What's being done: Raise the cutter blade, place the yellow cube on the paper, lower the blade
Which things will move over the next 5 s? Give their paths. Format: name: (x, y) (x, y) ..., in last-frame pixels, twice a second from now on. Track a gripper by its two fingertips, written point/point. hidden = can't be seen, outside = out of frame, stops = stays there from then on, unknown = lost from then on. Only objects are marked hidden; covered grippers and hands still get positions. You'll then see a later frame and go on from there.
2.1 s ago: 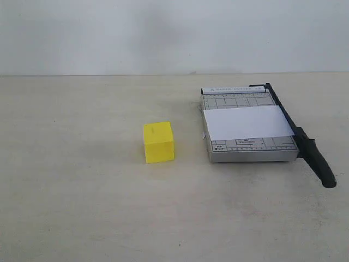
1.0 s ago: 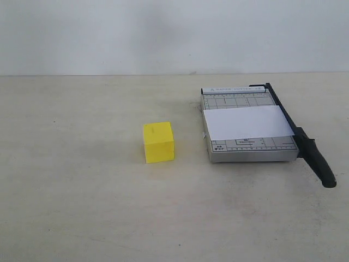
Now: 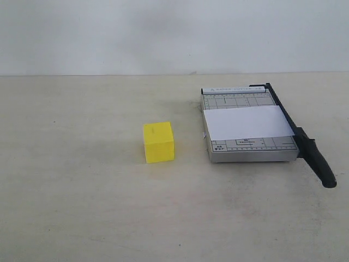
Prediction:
black cutter blade with handle: (303, 139) (303, 139) (303, 139) (303, 139) (303, 136) (308, 120) (310, 112) stops
robot's right gripper: outside (311, 152)/outside (298, 171)/(333, 162) (296, 179)/(330, 168) (306, 174)/(321, 170) (315, 127)/(330, 124) (299, 113)/(334, 104) (268, 95)/(301, 85) (188, 100)/(228, 88) (162, 106)/(202, 98) (132, 137)/(171, 129)

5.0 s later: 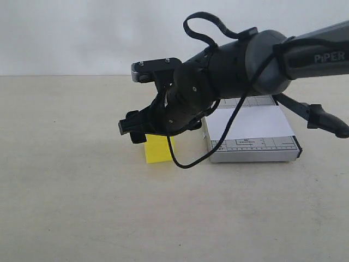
robot's right gripper: (132, 136)/(171, 128) (127, 135)/(165, 128) (133, 148)/(170, 138) (131, 143)/(168, 133) (131, 142)/(168, 133) (134, 142)/(165, 134) (139, 143)/(173, 131) (153, 57)/(194, 40) (307, 109)/outside (340, 159)/outside outside

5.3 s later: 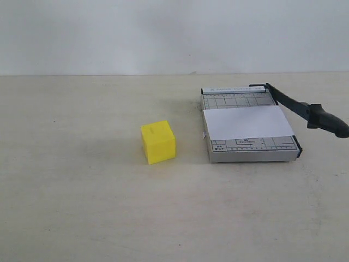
robot's left gripper: outside outside outside outside (91, 66)/(94, 66) (123, 97)/(152, 92) (135, 113)/(165, 92) (164, 105)/(190, 80) (153, 115)/(186, 96) (135, 115)/(171, 105) (146, 114)/(173, 134)

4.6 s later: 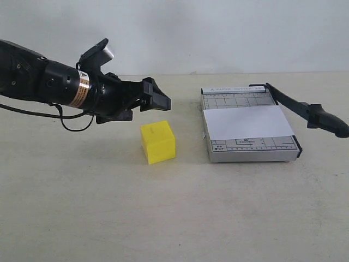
white paper sheet: (248, 122) (248, 122) (248, 122) (248, 122) (248, 122) (248, 122) (248, 122) (248, 122) (252, 122) (258, 125) (260, 129)
robot's left gripper: (133, 116)/(169, 106) (147, 112)/(172, 136) (142, 104)/(162, 137) (144, 110)/(164, 142) (173, 105)/(193, 134) (241, 108)/(242, 110) (242, 115)/(244, 116) (239, 127)/(240, 128) (242, 127)/(243, 128) (259, 129)/(260, 131) (264, 133)/(265, 135)

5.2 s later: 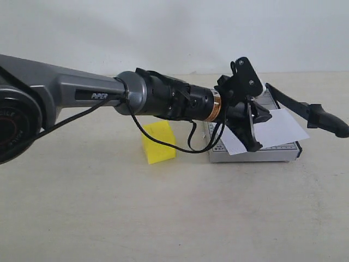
white paper sheet: (261, 131) (261, 131) (261, 131) (262, 131) (264, 130) (266, 129) (270, 129) stops
robot's left gripper: (268, 117)/(269, 119) (252, 127)/(253, 129) (238, 119)/(239, 121) (234, 130)/(235, 131) (233, 132)/(234, 133) (236, 132)/(236, 133) (243, 127)/(244, 129) (246, 127)/(247, 129) (250, 92)/(254, 98) (206, 66)/(231, 76) (142, 98)/(168, 117)

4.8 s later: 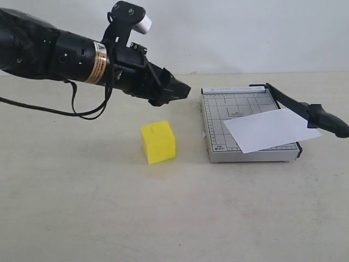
yellow cube: (158, 142) (158, 142) (158, 142) (158, 142) (158, 142) (158, 142) (159, 141) (160, 141) (161, 140) (208, 123) (255, 106)
robot's left gripper: (165, 75)/(189, 91) (131, 100)/(160, 119) (136, 105)/(159, 137) (139, 108)/(161, 139) (141, 108)/(163, 141) (149, 111)/(171, 144) (155, 121)/(176, 152) (153, 125)/(174, 156) (157, 136)/(170, 157) (187, 101)/(200, 125) (244, 96)/(260, 126)

